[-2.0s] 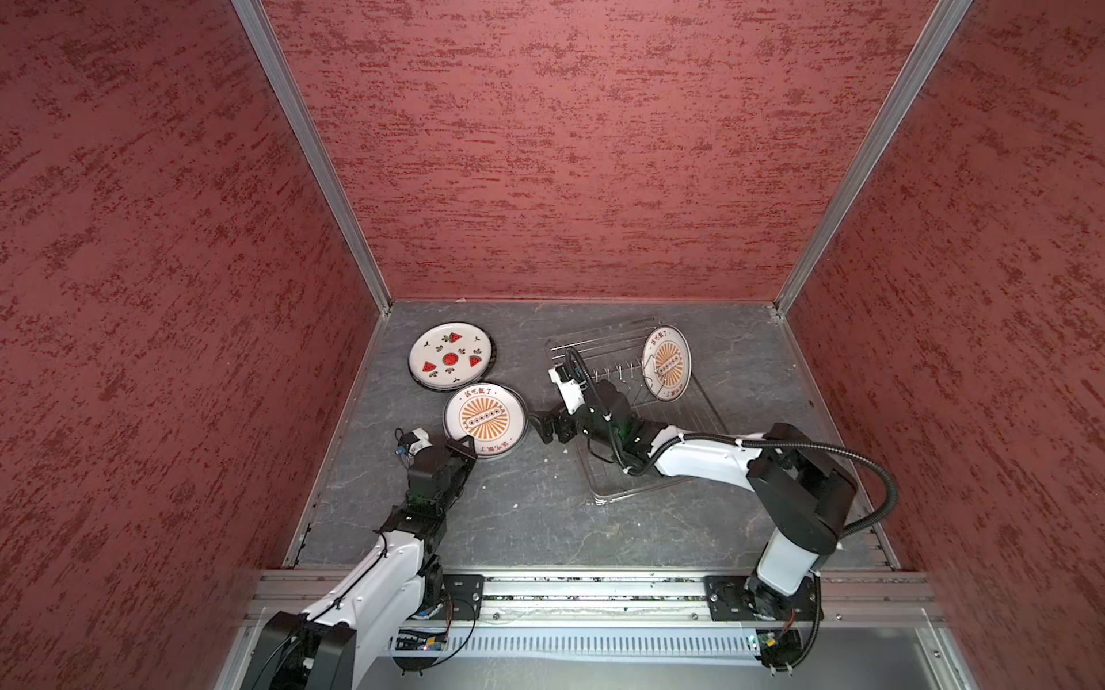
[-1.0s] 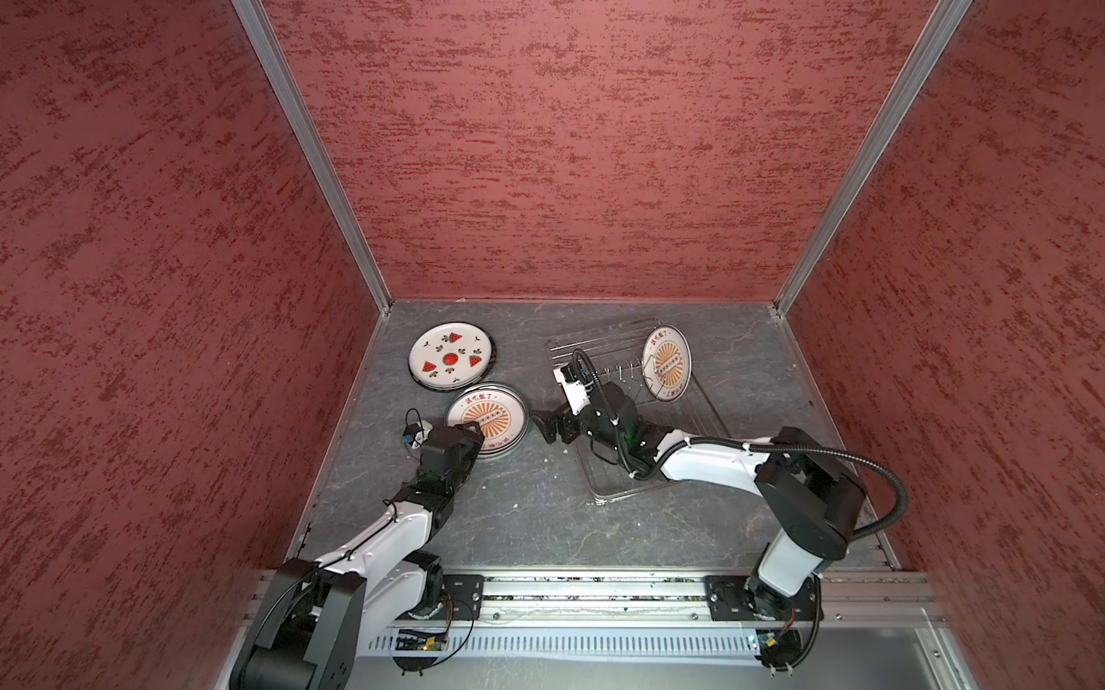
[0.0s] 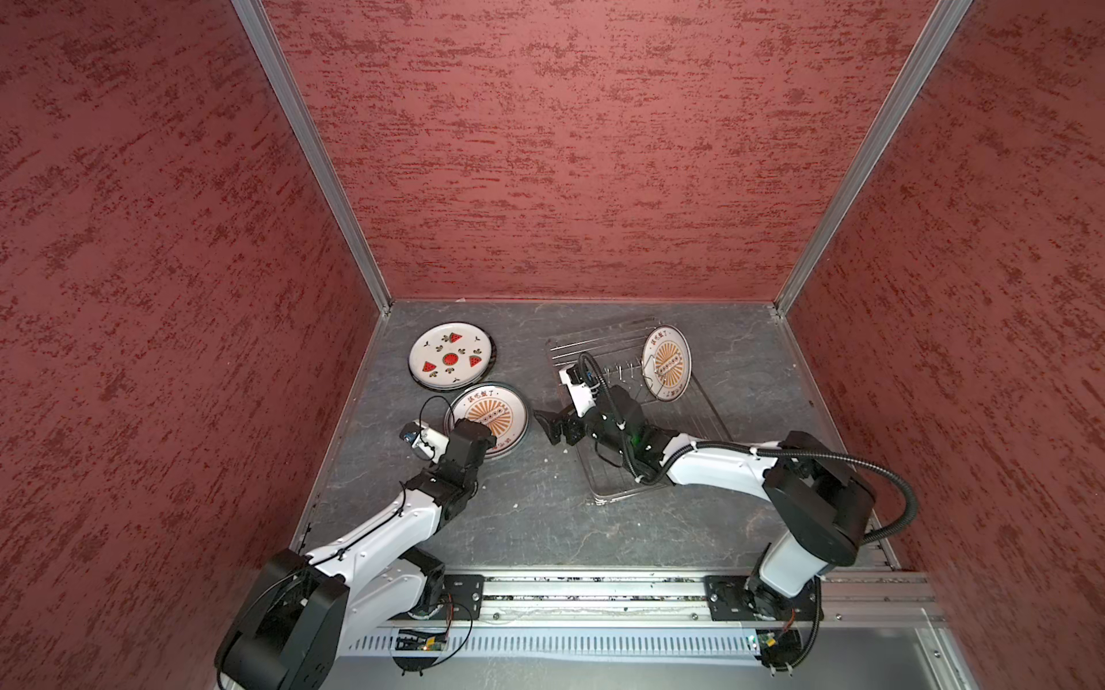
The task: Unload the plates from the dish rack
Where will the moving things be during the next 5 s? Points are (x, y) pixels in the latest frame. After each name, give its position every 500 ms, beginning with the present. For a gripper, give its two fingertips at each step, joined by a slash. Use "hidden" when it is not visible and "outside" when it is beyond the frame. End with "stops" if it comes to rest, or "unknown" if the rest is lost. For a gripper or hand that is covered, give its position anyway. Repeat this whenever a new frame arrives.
white plate with orange sunburst: (666, 364) (666, 364) (666, 364) (666, 364) (666, 364) (666, 364) (666, 363) (669, 355) (686, 342) (710, 348) (687, 361)
robot's left gripper: (450, 447)/(467, 421) (457, 435)/(487, 411) (498, 417)/(529, 413) (520, 414)/(551, 422) (523, 415)/(554, 424) (524, 414)/(554, 423) (523, 414)/(554, 422) (521, 413)/(552, 421) (517, 411)/(549, 419) stops
robot's right gripper: (534, 412)/(566, 390) (573, 405)/(610, 385) (643, 362)/(687, 359) (688, 353)/(711, 359) (683, 357)/(696, 360) (675, 360)/(685, 362) (676, 360)/(681, 361) (677, 357)/(681, 358) (698, 338)/(702, 338) (720, 355)/(724, 356) (700, 369)/(704, 368)

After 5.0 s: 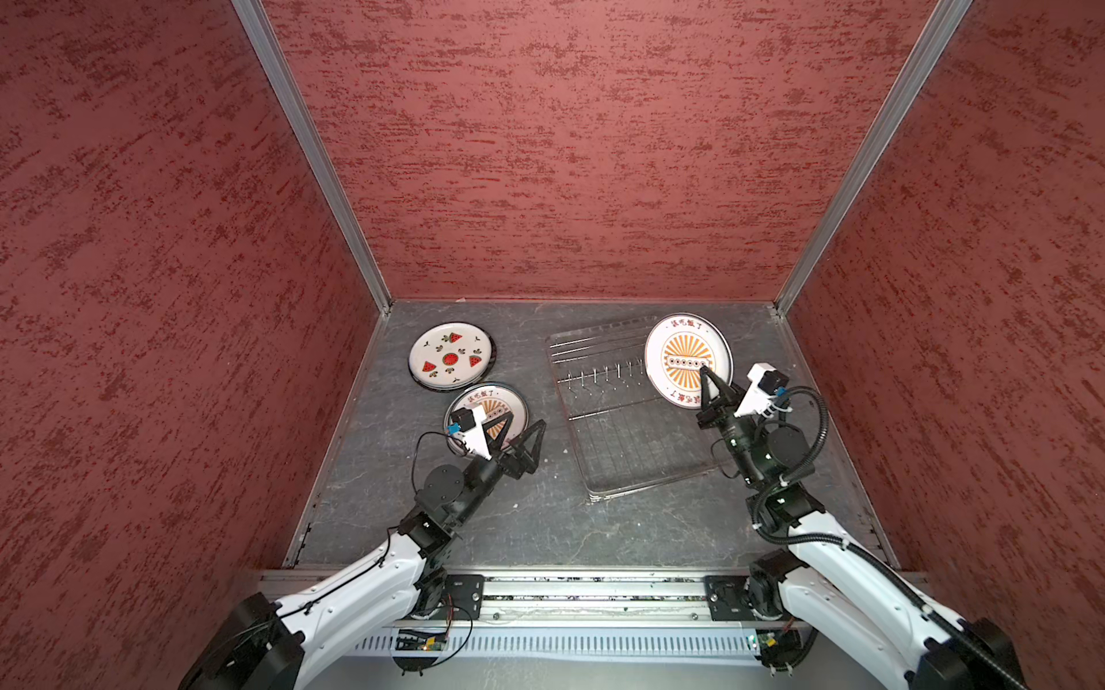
white plate with orange sunburst: (687, 361) (634, 390) (610, 409) (599, 419) (597, 419) (590, 415) (582, 411) (575, 407) (528, 391) (495, 397) (485, 413)
robot's left gripper: (513, 414)/(544, 423) (535, 421)/(559, 445) (550, 420)/(572, 446) (563, 418)/(573, 434) (569, 425)/(571, 428) (569, 422)/(570, 424) (569, 424)/(570, 426) (548, 417)/(549, 418) (508, 407)/(510, 407) (479, 418)/(480, 417) (474, 435)/(474, 433)
robot's right gripper: (701, 369)/(704, 368) (652, 389)/(653, 387) (627, 402)/(628, 399) (616, 411)/(616, 407) (615, 411)/(615, 407) (614, 411)/(615, 404) (610, 416)/(616, 386) (621, 412)/(632, 382) (618, 400)/(633, 374) (584, 397)/(605, 372) (558, 410)/(586, 384)

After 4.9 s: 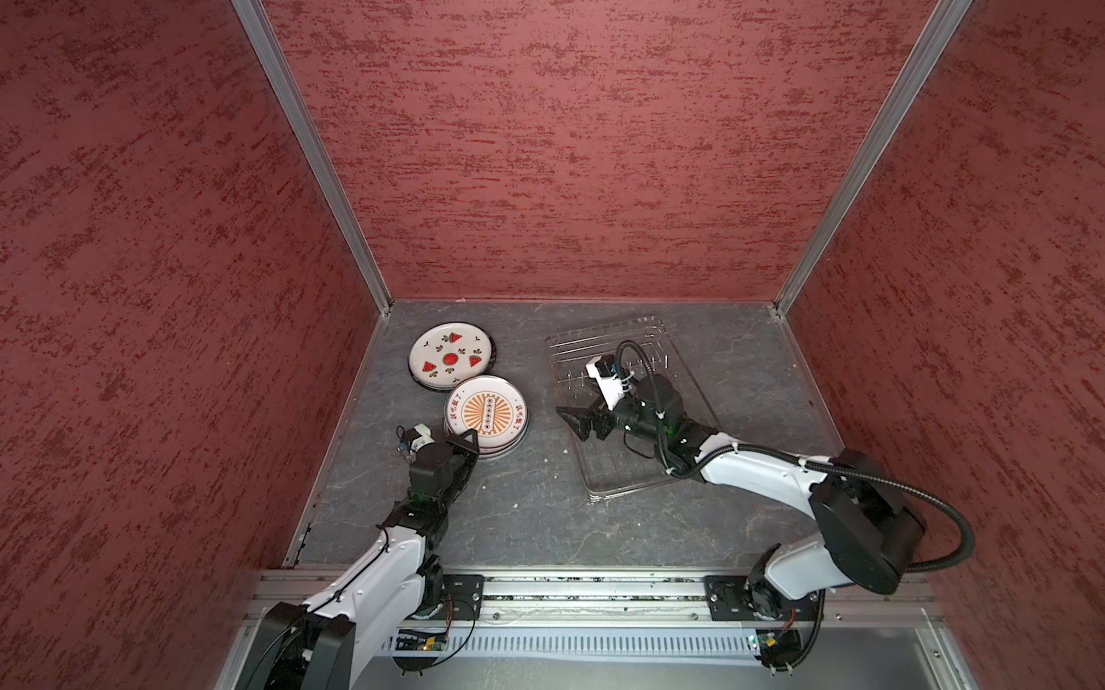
robot's left gripper: (474, 432)/(474, 431) (473, 439)/(473, 437) (475, 433)/(477, 427) (468, 437)/(477, 415) (463, 443)/(476, 419) (465, 442)/(479, 418) (464, 445)/(480, 418) (461, 449)/(480, 417) (445, 430)/(472, 400) (405, 363)/(443, 338) (393, 397)/(434, 378)
robot's right gripper: (558, 408)/(585, 381) (559, 410)/(589, 384) (559, 410)/(588, 384) (558, 410)/(588, 384) (557, 410)/(587, 384) (558, 409)/(588, 383) (559, 409)/(589, 383) (559, 408)/(590, 383) (593, 369)/(630, 355) (731, 319)/(771, 337) (748, 393)/(787, 412)

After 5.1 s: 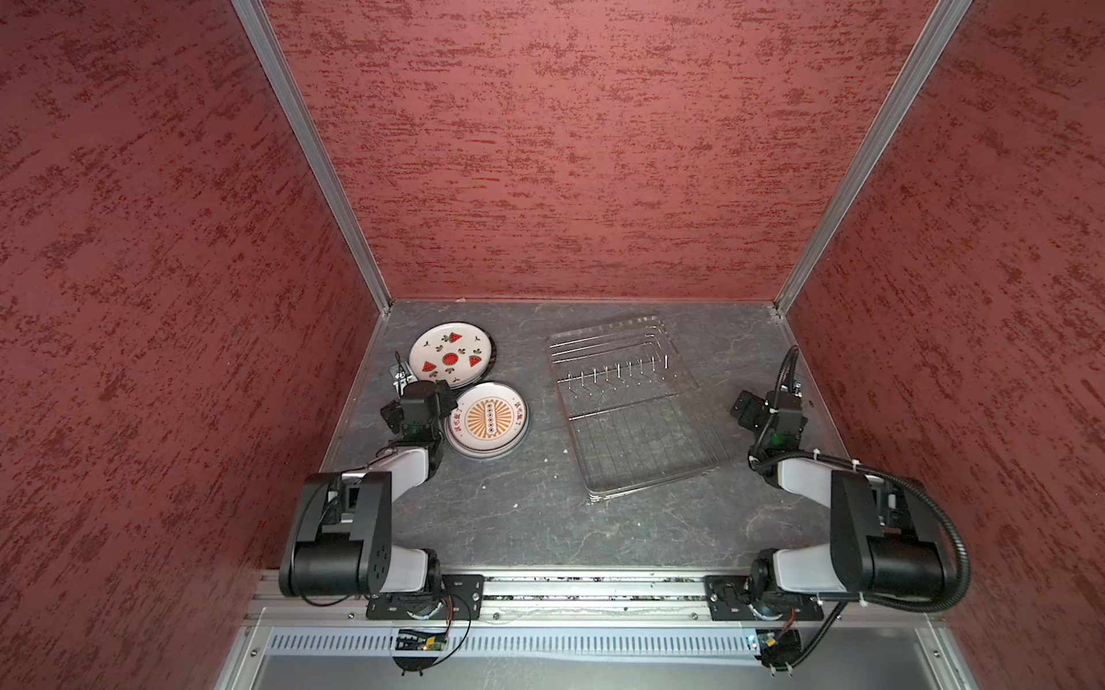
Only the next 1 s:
robot's left gripper: (397, 400)/(437, 383) (418, 386)/(459, 377) (425, 386)/(466, 381)
robot's right gripper: (745, 393)/(784, 412) (729, 380)/(770, 390) (728, 382)/(769, 391)

